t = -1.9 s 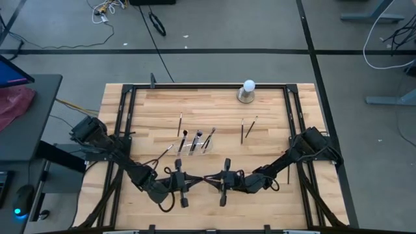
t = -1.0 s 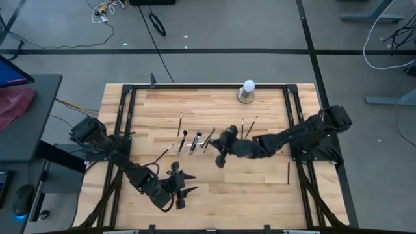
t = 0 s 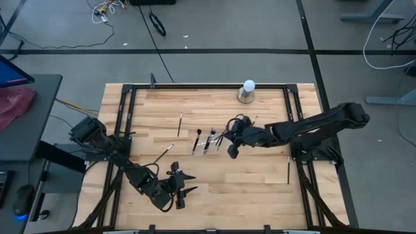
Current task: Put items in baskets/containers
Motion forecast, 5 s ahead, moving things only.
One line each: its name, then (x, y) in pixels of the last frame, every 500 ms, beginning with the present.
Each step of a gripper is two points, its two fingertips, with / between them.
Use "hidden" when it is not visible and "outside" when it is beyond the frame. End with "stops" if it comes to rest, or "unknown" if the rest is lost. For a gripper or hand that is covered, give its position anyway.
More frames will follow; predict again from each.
thin fine-tipped makeup brush: (289, 170) (289, 170) (289, 170) (289, 170) (289, 170) (289, 170) (289, 170) (275, 172) (267, 173) (264, 172) (264, 171)
robot's right gripper: (223, 134)/(223, 134) (222, 137)/(222, 137) (220, 138)/(221, 135) (221, 130)/(224, 125) (255, 166)/(255, 165) (281, 170)/(286, 167) (284, 171)/(287, 170) (271, 173)/(272, 173) (265, 173)/(267, 171) (258, 168)/(261, 165) (258, 170)/(259, 167)

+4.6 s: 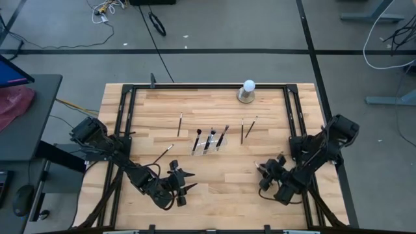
thin fine-tipped makeup brush: (264, 172) (264, 171) (263, 175) (240, 189) (229, 197) (228, 200) (225, 200) (211, 186) (197, 172) (189, 150) (190, 140)
robot's left gripper: (195, 175)/(197, 183) (195, 175)/(197, 183) (195, 175)/(197, 183) (202, 183)/(201, 193) (209, 190)/(207, 200) (221, 201)/(219, 211) (220, 205)/(219, 213) (221, 206)/(221, 207) (208, 194)/(208, 195) (196, 145)/(196, 145) (194, 144)/(194, 145)
robot's right gripper: (257, 168)/(259, 165) (257, 170)/(259, 167) (255, 171)/(255, 171) (230, 188)/(230, 188) (222, 198)/(222, 198) (220, 203)/(220, 203) (221, 206)/(221, 205) (221, 206)/(221, 205) (222, 192)/(222, 186) (224, 187)/(225, 180) (224, 188)/(225, 181)

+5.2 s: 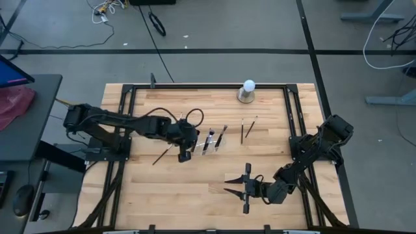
slim brush with silver ferrule: (163, 155) (163, 155) (163, 155) (163, 155) (163, 155) (163, 155) (163, 155) (163, 155) (163, 153) (169, 160) (176, 167)
robot's left gripper: (195, 144)/(195, 145) (196, 136)/(196, 139) (187, 132)/(188, 138) (167, 146)/(169, 150) (163, 146)/(169, 154) (162, 148)/(165, 154) (162, 147)/(166, 153) (165, 147)/(168, 153) (166, 150)/(167, 151) (168, 154)/(169, 154) (181, 164)/(181, 165)

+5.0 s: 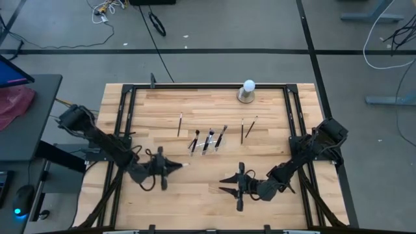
black round-headed makeup brush: (195, 142) (195, 142) (195, 142) (195, 142) (195, 142) (195, 142) (195, 142) (195, 142) (195, 141) (195, 137) (195, 134)
thick black makeup brush: (207, 143) (207, 143) (207, 143) (207, 143) (207, 143) (207, 143) (207, 143) (207, 143) (207, 141) (207, 137) (207, 134)
slim brush with silver ferrule: (176, 167) (193, 180) (201, 184) (202, 185) (203, 185) (203, 186) (208, 187) (215, 188) (215, 176) (227, 165) (227, 165)
robot's left gripper: (182, 165)/(182, 166) (201, 178)/(201, 179) (208, 184)/(208, 185) (208, 184)/(208, 185) (208, 184)/(208, 185) (208, 184)/(208, 185) (208, 181)/(208, 189) (205, 175)/(205, 185) (214, 176)/(213, 185) (228, 159)/(229, 169) (226, 166)/(226, 167)
robot's right gripper: (219, 187)/(220, 181) (211, 182)/(212, 175) (212, 186)/(212, 180) (212, 189)/(212, 184) (212, 189)/(212, 185) (212, 187)/(212, 187) (212, 189)/(212, 188) (212, 184)/(212, 184) (227, 185)/(227, 184) (240, 188)/(240, 187) (240, 188)/(240, 187)

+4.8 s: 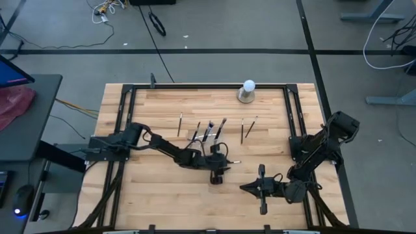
slim brush with silver ferrule: (227, 163) (226, 167) (227, 174) (230, 178) (231, 184) (231, 186) (232, 185) (231, 183) (226, 182) (218, 181) (215, 181)
robot's left gripper: (227, 162)/(228, 168) (226, 169)/(226, 170) (227, 174)/(227, 175) (232, 180)/(232, 180) (232, 184)/(232, 185) (232, 183)/(232, 184) (228, 182)/(227, 190) (225, 180)/(224, 187) (225, 182)/(225, 182) (221, 179)/(221, 180) (220, 180)/(220, 181)
robot's right gripper: (240, 187)/(240, 187) (241, 190)/(241, 190) (245, 192)/(245, 192) (241, 186)/(242, 180) (234, 189)/(236, 183) (234, 188)/(234, 187) (236, 185)/(236, 185) (228, 183)/(228, 182) (228, 183)/(228, 182) (233, 182)/(234, 173) (221, 182)/(223, 174)

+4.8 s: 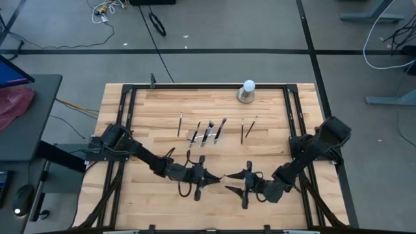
slim brush with silver ferrule: (214, 182) (216, 181) (217, 174) (219, 138) (218, 131) stops
robot's left gripper: (220, 180)/(220, 181) (220, 179)/(220, 181) (219, 176)/(219, 182) (192, 161)/(194, 171) (184, 166)/(187, 174) (184, 165)/(188, 174) (184, 165)/(188, 174) (184, 165)/(188, 174) (185, 163)/(189, 172) stops
robot's right gripper: (225, 185)/(227, 176) (220, 180)/(221, 175) (220, 171)/(220, 171) (219, 133)/(219, 133) (219, 126)/(219, 126) (216, 127)/(217, 127) (216, 126)/(219, 123) (227, 120)/(230, 116) (247, 133)/(249, 131) (238, 129)/(246, 126) (240, 130)/(244, 128)

